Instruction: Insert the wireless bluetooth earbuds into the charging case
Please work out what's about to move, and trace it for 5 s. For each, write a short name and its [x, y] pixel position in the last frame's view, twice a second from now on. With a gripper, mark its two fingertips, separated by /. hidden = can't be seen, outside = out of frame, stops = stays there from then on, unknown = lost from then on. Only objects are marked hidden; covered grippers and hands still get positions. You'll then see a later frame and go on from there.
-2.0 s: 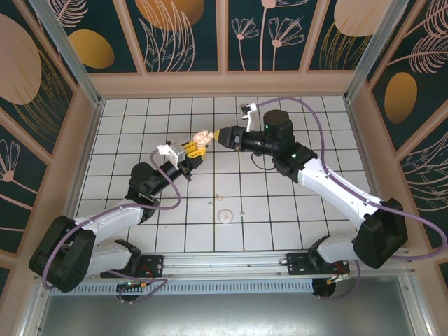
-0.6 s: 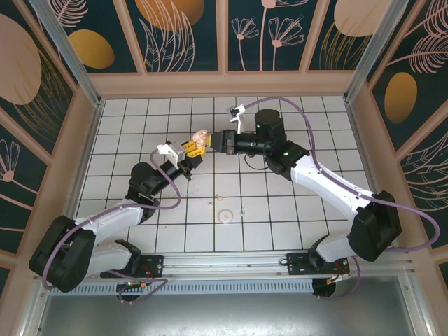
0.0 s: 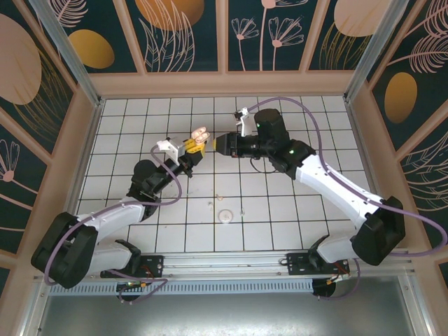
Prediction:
pink charging case: [200, 136] [188, 145] [180, 150] stops
pink earbud: [219, 197] [219, 197] [219, 197] [219, 198] [223, 197] [231, 191] stops
robot's left gripper: [200, 142]/[203, 144] [186, 156]/[188, 157] [180, 154]/[183, 154] stops
robot's right gripper: [213, 145]/[218, 145] [222, 184]/[231, 184] [212, 198]/[221, 198] [217, 200]/[226, 199] [223, 196]/[231, 196] [227, 187]/[235, 187] [223, 187]/[231, 185] [226, 193]/[234, 192] [230, 188]/[239, 186] [229, 192]/[237, 190] [228, 194]/[236, 192]

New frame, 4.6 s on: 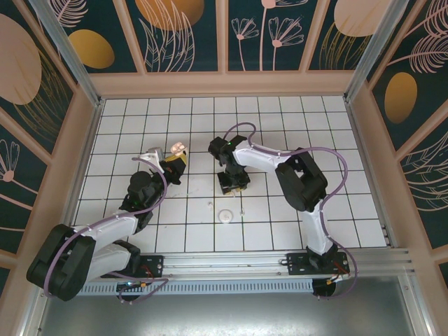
pink charging case: [178, 150] [180, 150] [182, 150] [193, 148] [207, 146] [213, 144] stops
robot's left gripper: [180, 155]/[182, 156] [180, 155]/[182, 155] [181, 156]/[184, 156] [201, 152]/[202, 154] [213, 149]/[215, 151] stops
robot's right gripper: [229, 193]/[237, 191] [229, 195]/[236, 193] [230, 192]/[234, 191] [220, 149]/[225, 148] [211, 138]/[215, 136] [209, 142]/[213, 139] [208, 143]/[212, 140] [208, 143]/[212, 141] [209, 145]/[213, 142] [208, 146]/[214, 142] [209, 143]/[217, 138]

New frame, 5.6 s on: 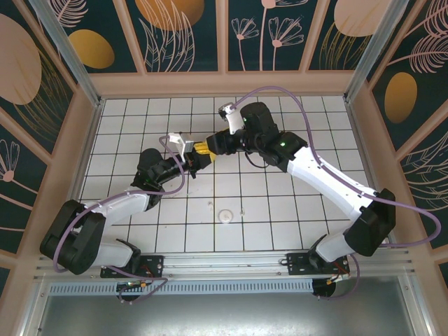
robot's right gripper: [208, 140]/[218, 135] [211, 137]/[223, 132] [207, 137]/[228, 135] [204, 139]/[226, 136] [206, 141]/[228, 138] [208, 143]/[230, 139] [214, 142]/[234, 140] [213, 138]/[233, 136] [207, 138]/[228, 135] [209, 143]/[230, 140] [212, 143]/[232, 141]

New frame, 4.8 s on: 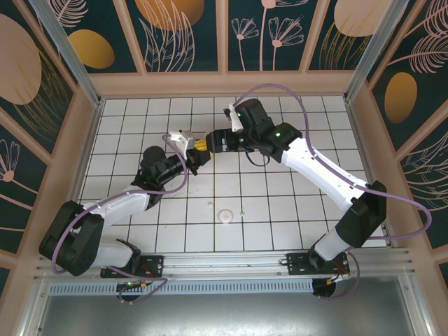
robot's right gripper: [210, 142]/[231, 140] [218, 138]/[239, 138] [211, 140]/[231, 137] [208, 139]/[229, 135] [210, 140]/[231, 136] [212, 141]/[232, 138] [219, 138]/[239, 137] [216, 132]/[230, 130] [208, 134]/[217, 133] [207, 136]/[214, 134] [208, 137]/[212, 136]

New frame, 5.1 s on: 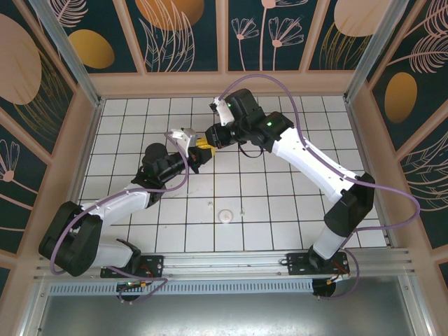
pink charging case: hidden [216, 144] [219, 146] [217, 143] [215, 141] [214, 140] hidden hidden [216, 144] [221, 148] [224, 152]
robot's left gripper: [212, 143]/[214, 145] [216, 147]/[218, 150] [219, 150]/[221, 153] [220, 151]/[221, 154] [214, 144]/[216, 147] [210, 145]/[213, 147] [210, 144]/[213, 147] [211, 145]/[213, 147] [214, 148]/[216, 150] [220, 152]/[222, 154] [223, 154]/[224, 157]
robot's right gripper: [208, 138]/[212, 136] [213, 142]/[216, 141] [217, 146]/[219, 144] [217, 145]/[221, 142] [220, 134]/[228, 130] [216, 135]/[225, 134] [209, 141]/[218, 140] [209, 141]/[216, 140] [213, 144]/[217, 142] [220, 149]/[223, 146] [219, 145]/[223, 139]

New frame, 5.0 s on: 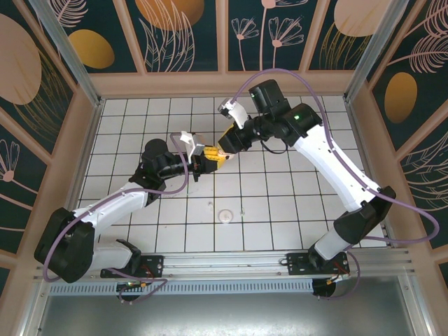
pink charging case: [224, 152] [224, 150] [224, 150] [224, 150] [225, 150] [225, 152] [229, 140] [235, 142] [254, 156] [255, 162] [254, 165]
robot's left gripper: [223, 155]/[224, 157] [224, 154]/[225, 156] [224, 153]/[225, 156] [224, 154]/[225, 157] [224, 153]/[225, 156] [224, 152]/[225, 155] [226, 143]/[227, 145] [234, 146]/[236, 145] [252, 159]/[255, 158] [255, 163]/[257, 162] [250, 166]/[256, 164]
robot's right gripper: [219, 145]/[223, 138] [221, 145]/[231, 135] [225, 147]/[238, 136] [228, 140]/[240, 131] [226, 145]/[235, 138] [228, 149]/[234, 145] [250, 141]/[261, 140] [270, 153]/[281, 160] [276, 158]/[286, 165] stops

